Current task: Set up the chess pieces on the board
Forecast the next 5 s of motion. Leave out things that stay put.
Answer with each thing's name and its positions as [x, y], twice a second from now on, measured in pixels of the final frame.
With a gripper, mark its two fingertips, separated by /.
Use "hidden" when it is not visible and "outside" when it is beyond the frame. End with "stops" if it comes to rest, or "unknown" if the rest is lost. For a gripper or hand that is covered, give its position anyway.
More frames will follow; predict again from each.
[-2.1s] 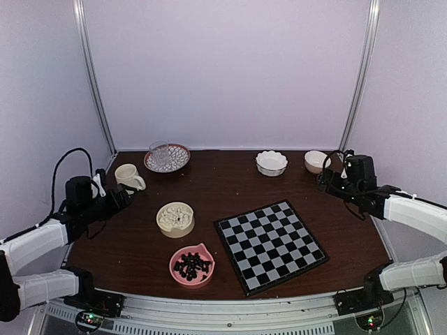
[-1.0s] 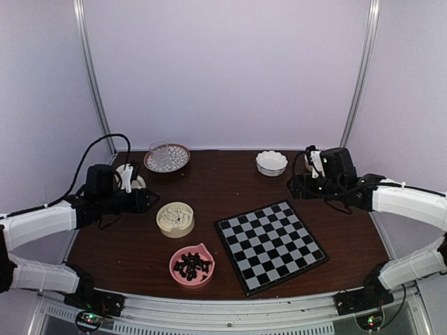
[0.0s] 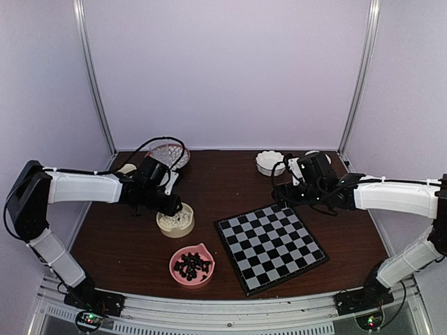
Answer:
white chess pawn: [180, 212] [180, 212] [180, 212] [180, 207] [182, 202] [198, 210] [222, 221] [230, 226] [229, 229] stops
left gripper: [178, 212]/[182, 209] [178, 212]/[182, 210] [178, 213]/[182, 211] [178, 208]/[182, 205] [179, 204]/[183, 200] [196, 211]/[199, 208] [220, 223]/[223, 218] [228, 227]/[232, 223] [227, 230]/[231, 226] stops
right gripper: [274, 198]/[272, 193] [275, 198]/[273, 192] [276, 197]/[274, 191] [276, 197]/[275, 191] [276, 197]/[275, 191] [278, 197]/[276, 190] [280, 196]/[279, 190] stops

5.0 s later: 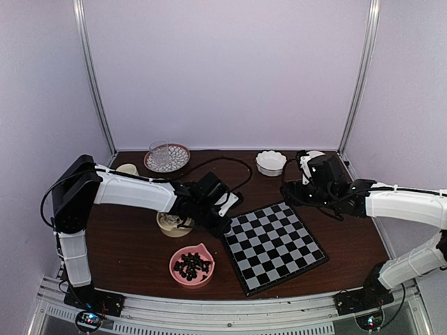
left gripper: [226, 232]/[230, 229] [225, 235]/[232, 229] [207, 225]/[214, 218] [183, 214]/[190, 207] [167, 219]/[173, 210] [170, 219]/[176, 212] [165, 218]/[170, 212] [165, 221]/[169, 215] stops

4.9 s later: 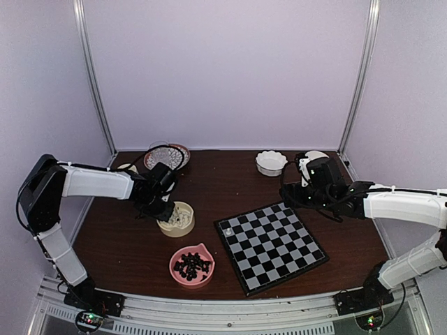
white chess pawn: [169, 221] [169, 221] [169, 221] [169, 221] [168, 216] [177, 218] [201, 221] [233, 224] [239, 227] stops
left gripper: [167, 222]/[170, 218] [167, 222]/[170, 218] [168, 223]/[171, 218] [167, 222]/[170, 218] [165, 217]/[169, 214] [174, 219]/[178, 216] [198, 223]/[202, 219] [231, 225]/[236, 222] [237, 228]/[242, 225] stops

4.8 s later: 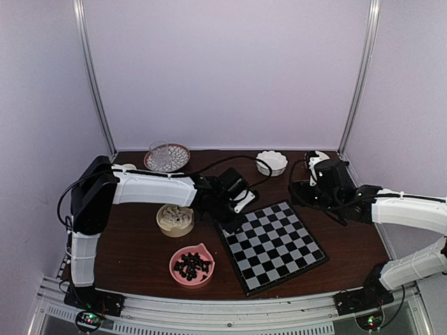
left gripper: [235, 230]/[240, 226] [235, 231]/[242, 227] [234, 228]/[242, 223] [207, 226]/[214, 221] [179, 225]/[185, 219] [169, 225]/[174, 219] [172, 227]/[177, 221] [174, 227]/[179, 221] [174, 227]/[180, 220] [172, 224]/[178, 217] [178, 221]/[183, 215]

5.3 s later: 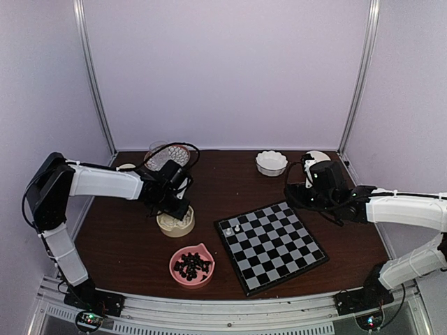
white chess pawn: [186, 218] [186, 218] [186, 218] [184, 216] [187, 213] [211, 210] [230, 208] [241, 215] [247, 221] [247, 224] [246, 226]
left gripper: [182, 220]/[186, 214] [183, 217]/[188, 211] [183, 220]/[187, 216] [182, 217]/[186, 213] [184, 215]/[188, 211] [209, 212]/[212, 208] [227, 209]/[232, 205] [239, 216]/[243, 212] [245, 222]/[249, 219] [245, 226]/[250, 222] [244, 228]/[249, 224]

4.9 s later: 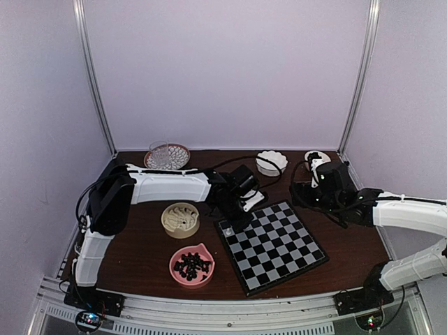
left gripper: [244, 228]/[249, 224] [244, 227]/[251, 223] [222, 208]/[232, 200] [180, 214]/[187, 206] [171, 218]/[176, 210] [173, 221]/[178, 213] [175, 220]/[180, 214] [177, 219]/[182, 214] [180, 218]/[185, 215] [179, 218]/[183, 215] [174, 214]/[178, 211]
right gripper: [292, 195]/[291, 189] [292, 195]/[291, 189] [293, 194]/[292, 188] [291, 195]/[290, 189] [286, 199]/[284, 193] stops

